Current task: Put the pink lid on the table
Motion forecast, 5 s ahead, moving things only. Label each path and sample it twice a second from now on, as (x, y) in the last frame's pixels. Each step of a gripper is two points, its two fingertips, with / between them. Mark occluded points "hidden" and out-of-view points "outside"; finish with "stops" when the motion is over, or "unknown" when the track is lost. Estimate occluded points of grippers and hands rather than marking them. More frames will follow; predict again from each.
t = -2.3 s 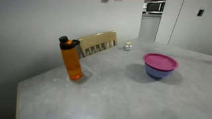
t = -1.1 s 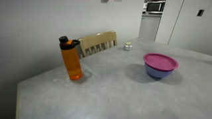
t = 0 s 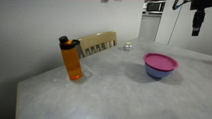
gripper: (196, 32)/(195, 35) (184, 42)/(177, 43) (171, 54)/(163, 56) (168, 49)/(159, 52) (162, 50)/(155, 53) (159, 50)/(154, 53) (154, 49)/(151, 53) (153, 50)/(154, 55) (153, 49)/(154, 54) (150, 48)/(152, 52) (151, 51)/(154, 55)

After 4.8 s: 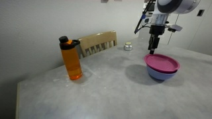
pink lid: (162, 63) (162, 63) (162, 63) (159, 62) (156, 58) (148, 51) (134, 49) (127, 58) (129, 64) (129, 67) (129, 69)
gripper: (150, 50)/(152, 54) (152, 52)/(155, 56) (152, 55)/(154, 57) (153, 56)/(153, 56) (153, 50)/(153, 50) (149, 40)/(149, 40) (131, 37)/(131, 37) (124, 49)/(124, 50) (124, 54)/(124, 54) (124, 54)/(127, 55) (124, 47)/(130, 48)

